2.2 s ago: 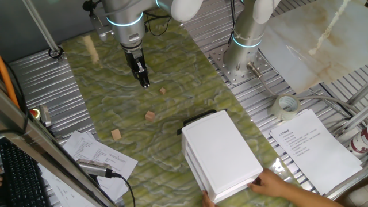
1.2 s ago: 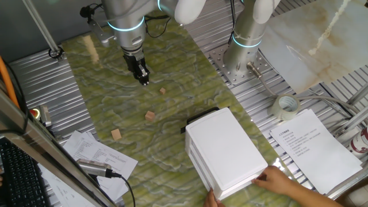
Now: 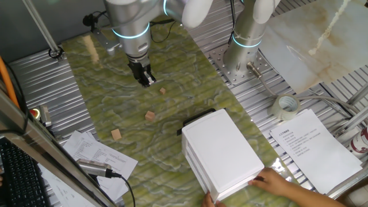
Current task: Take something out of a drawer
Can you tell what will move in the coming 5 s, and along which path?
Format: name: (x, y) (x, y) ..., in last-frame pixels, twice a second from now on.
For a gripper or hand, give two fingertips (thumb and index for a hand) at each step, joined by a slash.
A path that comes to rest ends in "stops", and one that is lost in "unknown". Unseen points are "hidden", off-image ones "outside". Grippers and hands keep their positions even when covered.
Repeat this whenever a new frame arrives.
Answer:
white drawer cabinet: (220, 154) (216, 156) (212, 158) (208, 160) (205, 162) (206, 162) (209, 161) (212, 159) (217, 156) (221, 153) (223, 152)
white drawer with black handle: (217, 146) (213, 149) (208, 151) (205, 153) (202, 155) (203, 154) (206, 153) (208, 152) (214, 149) (218, 146) (220, 144)
hand on the left: (217, 202)/(208, 192) (214, 204)/(204, 194) (209, 206)/(200, 198) (206, 206)/(197, 200) (202, 206)/(194, 202) (203, 206)/(194, 200) (204, 206)/(195, 198) (207, 206)/(198, 196) (213, 205)/(203, 192) (217, 202)/(208, 191) (219, 200)/(210, 192)
hand on the right: (249, 183)/(261, 171) (245, 185)/(257, 174) (242, 188)/(253, 176) (239, 190)/(250, 178) (237, 191)/(248, 180) (238, 191)/(249, 180) (240, 190)/(251, 179) (242, 189)/(254, 177) (246, 185)/(258, 174) (250, 183)/(262, 171) (252, 181)/(264, 170)
gripper: (145, 86)/(145, 86) (151, 89)/(151, 89) (153, 92)/(153, 92) (153, 91)/(153, 91) (157, 93)/(157, 93) (166, 104)/(166, 104) (170, 110)/(167, 106) (162, 103)/(159, 100) stops

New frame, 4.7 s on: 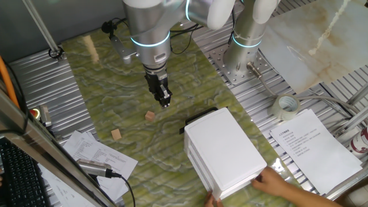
white drawer cabinet: (223, 152) (223, 152) (220, 154) (216, 157) (211, 159) (207, 161) (206, 162) (208, 161) (212, 158) (216, 157) (219, 156)
white drawer with black handle: (220, 144) (220, 144) (216, 146) (212, 149) (208, 152) (204, 154) (203, 154) (202, 150) (200, 140) (203, 133) (204, 128)
wooden block: hidden hidden hidden hidden hidden hidden hidden hidden (181, 126) (184, 120) (186, 115)
hand on the left: (219, 200)/(210, 191) (219, 200)/(210, 192) (216, 202)/(207, 194) (213, 203)/(203, 197) (210, 205)/(199, 200) (205, 206)/(196, 203) (204, 206)/(195, 201) (204, 206)/(195, 199) (207, 206)/(198, 195) (210, 205)/(201, 193) (212, 205)/(202, 191)
hand on the right: (252, 182)/(264, 170) (251, 181)/(264, 170) (248, 183)/(261, 172) (245, 185)/(256, 174) (241, 188)/(253, 177) (238, 190)/(250, 179) (237, 190)/(249, 179) (238, 190)/(250, 179) (241, 187)/(254, 175) (244, 186)/(256, 175) (246, 186)/(259, 174)
gripper: (163, 105)/(158, 98) (165, 105)/(160, 97) (180, 111)/(171, 100) (183, 118)/(175, 107) (185, 120)/(177, 108) (184, 124)/(177, 112) (183, 124)/(176, 113) (179, 119)/(171, 107) (172, 109)/(164, 98) (170, 101)/(161, 91) (173, 96)/(163, 86)

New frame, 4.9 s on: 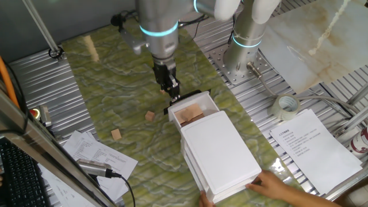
white drawer cabinet: (219, 156) (219, 156) (218, 157) (216, 158) (214, 159) (212, 160) (207, 161) (202, 163) (201, 163) stops
white drawer with black handle: (204, 128) (205, 128) (204, 128) (202, 129) (200, 130) (198, 131) (192, 133) (186, 135) (185, 136) stops
wooden block: (186, 115) (187, 115) (186, 116) (184, 117) (183, 118) (180, 119) (176, 121) (170, 124) (166, 127) (164, 128) (163, 128)
hand on the left: (212, 205)/(202, 191) (212, 205)/(203, 193) (212, 205)/(202, 195) (211, 205)/(201, 196) (210, 204)/(200, 198) (209, 205)/(198, 199) (204, 206)/(194, 202) (198, 206)/(190, 205) (198, 206)/(190, 205) outside outside
hand on the right: (246, 186)/(259, 174) (247, 186)/(259, 174) (246, 186)/(258, 175) (244, 188)/(257, 176) (242, 189)/(255, 177) (240, 190)/(253, 178) (237, 191)/(249, 179) (233, 192)/(244, 180) (232, 193)/(243, 180) stops
gripper: (173, 98)/(164, 87) (178, 93)/(169, 84) (184, 110)/(174, 100) (187, 116)/(180, 109) (190, 113)/(182, 107) (188, 115)/(180, 109) (184, 119)/(176, 113) (178, 122)/(174, 118) (175, 123)/(171, 120) (180, 124)/(169, 115) (178, 123)/(163, 109)

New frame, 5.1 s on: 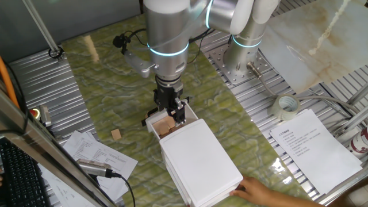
white drawer cabinet: (198, 164) (201, 163) (205, 161) (208, 160) (209, 159) (209, 159) (207, 161) (206, 162) (210, 162) (213, 162) (216, 163)
white drawer with black handle: (183, 137) (185, 136) (189, 134) (191, 133) (194, 132) (193, 132) (191, 133) (191, 134) (195, 134) (198, 134) (201, 134)
wooden block: (163, 128) (166, 127) (171, 125) (174, 124) (176, 123) (176, 123) (176, 123) (174, 120) (168, 108) (161, 97) (156, 88)
hand on the left: outside (198, 206)/(190, 203) (202, 206)/(194, 201) (204, 206)/(195, 200) (205, 206)/(197, 200) (205, 206)/(196, 201) (203, 206)/(194, 203) (202, 206)/(194, 203) (205, 206)/(196, 203) (208, 206)/(199, 203) (210, 206)/(201, 204)
hand on the right: (230, 194)/(241, 181) (232, 191)/(243, 180) (235, 190)/(247, 179) (237, 190)/(249, 178) (239, 189)/(251, 178) (238, 189)/(250, 178) (236, 191)/(248, 180) (236, 192)/(247, 180) (240, 193)/(251, 178) (245, 195)/(254, 177) (248, 196)/(256, 176)
gripper: (177, 124)/(162, 110) (170, 128)/(159, 116) (168, 128)/(161, 120) (175, 122)/(169, 115) (176, 127)/(171, 119) (178, 125)/(173, 117) (178, 124)/(175, 118) (175, 120)/(171, 115) (170, 100)/(166, 95) (163, 87)/(158, 83) (156, 89)/(152, 85)

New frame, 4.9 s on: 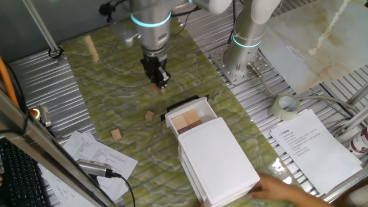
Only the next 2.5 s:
white drawer cabinet: (216, 163) (213, 164) (209, 166) stops
white drawer with black handle: (201, 134) (198, 135) (194, 137) stops
wooden block: (156, 87) (158, 92) (160, 97) (165, 99) (174, 91) (174, 91)
hand on the right: (249, 195)/(257, 175) (245, 196)/(254, 178) (242, 197)/(251, 181) (239, 197)/(249, 183) (240, 196)/(250, 182) (241, 195)/(252, 181)

